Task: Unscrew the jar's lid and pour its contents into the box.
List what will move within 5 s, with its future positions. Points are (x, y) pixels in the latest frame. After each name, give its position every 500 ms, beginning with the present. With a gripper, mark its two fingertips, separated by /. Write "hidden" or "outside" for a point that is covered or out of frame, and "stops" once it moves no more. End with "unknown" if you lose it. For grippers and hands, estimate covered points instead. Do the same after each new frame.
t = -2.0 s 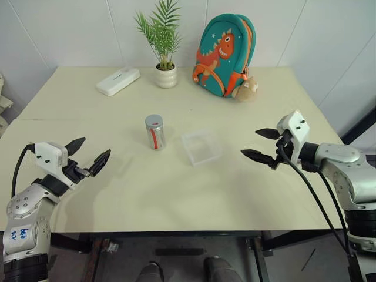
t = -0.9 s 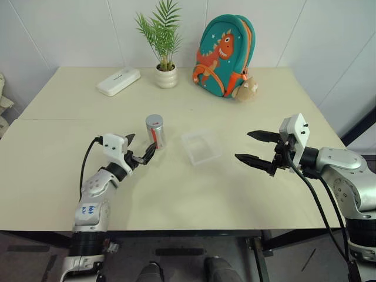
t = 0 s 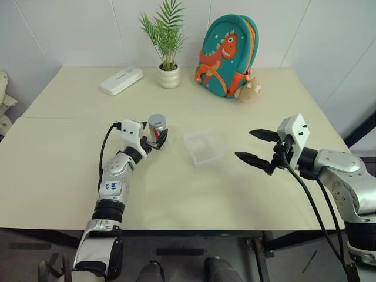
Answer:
silver jar with red stripe: (159, 133) (160, 132) (152, 129) (157, 140) (169, 150) (173, 150) (175, 149) (176, 149) (177, 154) (177, 156) (177, 159)
gray lid with red mark: (157, 121) (158, 119) (149, 117) (154, 125) (168, 135) (172, 135) (174, 134) (175, 134) (176, 139) (176, 142) (176, 145)
left gripper: (147, 122)/(167, 129) (152, 123)/(166, 127) (146, 119)/(157, 127) (153, 129)/(162, 140) (167, 138)/(173, 151) (170, 138)/(176, 152) (171, 137)/(177, 151) (172, 137)/(179, 152) (174, 140)/(179, 157) (175, 142)/(179, 160) (175, 145)/(179, 164)
right gripper: (249, 132)/(234, 153) (248, 132)/(233, 153) (245, 130)/(231, 152) (223, 105)/(204, 127) (195, 108)/(174, 129) (179, 115)/(158, 136) (174, 117)/(155, 136) (171, 122)/(158, 137) (169, 127)/(160, 148) (166, 126)/(154, 156) (163, 120)/(154, 152)

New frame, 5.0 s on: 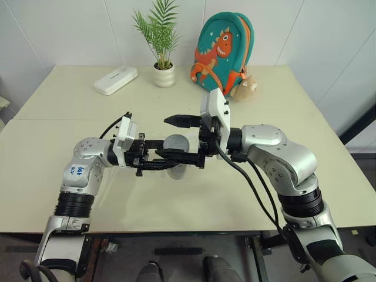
right gripper: (163, 120)/(154, 152) (163, 121)/(154, 151) (176, 121)/(167, 150) (191, 112)/(180, 139) (172, 110)/(160, 137) (161, 120)/(150, 150) (158, 126)/(151, 156) (162, 126)/(156, 155) (177, 124)/(171, 154) (186, 127)/(179, 156) (180, 127)/(173, 159)

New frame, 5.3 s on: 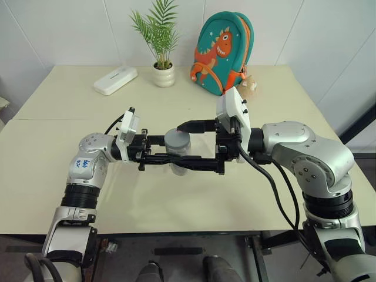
right gripper: (176, 128)/(169, 160) (165, 122)/(157, 154) (159, 123)/(151, 154) (168, 124)/(160, 153) (181, 124)/(173, 153) (179, 119)/(171, 149) (170, 121)/(161, 151) (163, 123)/(155, 152) (168, 124)/(160, 152) (180, 124)/(172, 153) (178, 125)/(170, 155)

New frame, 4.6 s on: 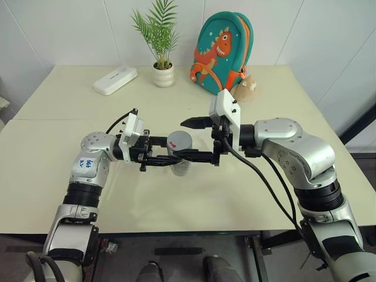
silver jar with red stripe: (180, 155) (180, 156) (180, 156) (180, 156) (180, 155) (181, 153) (182, 167) (179, 162) (168, 138) (175, 128) (181, 117)
gray lid with red mark: (179, 141) (179, 142) (179, 142) (179, 142) (179, 140) (180, 138) (186, 114) (203, 107) (232, 130) (241, 145) (250, 160)
left gripper: (178, 142)/(182, 160) (178, 142)/(182, 161) (178, 142)/(182, 161) (178, 142)/(182, 160) (178, 141)/(182, 159) (178, 139)/(183, 157) (181, 155)/(184, 171) (178, 150)/(181, 166) (167, 127)/(171, 143) (174, 117)/(177, 134) (182, 108)/(183, 124)
right gripper: (180, 124)/(173, 153) (177, 125)/(170, 155) (173, 128)/(167, 157) (173, 130)/(168, 152) (173, 130)/(169, 151) (173, 127)/(170, 148) (179, 101)/(173, 125) (199, 95)/(191, 116) (232, 119)/(221, 135) (242, 129)/(230, 149) (252, 139)/(240, 163)

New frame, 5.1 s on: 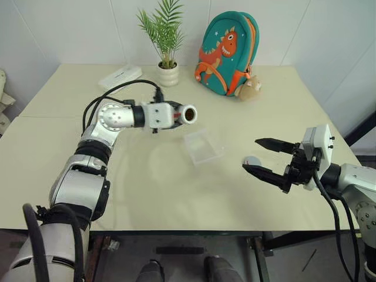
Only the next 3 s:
silver jar with red stripe: (183, 115) (212, 110) (219, 108) (189, 106) (153, 105) (152, 116) (152, 125)
small brown pellet: hidden hidden (210, 152) (209, 151) (207, 150) (204, 150) (201, 149)
left gripper: (184, 106)/(184, 122) (216, 110)/(219, 115) (220, 111)/(224, 116) (188, 106)/(195, 112) (147, 101)/(159, 106) (146, 111)/(162, 116) (143, 119)/(164, 125)
right gripper: (254, 141)/(242, 166) (261, 135)/(246, 159) (256, 130)/(241, 154) (253, 128)/(240, 152) (250, 126)/(240, 150) (247, 127)/(238, 151) (244, 126)/(236, 150)

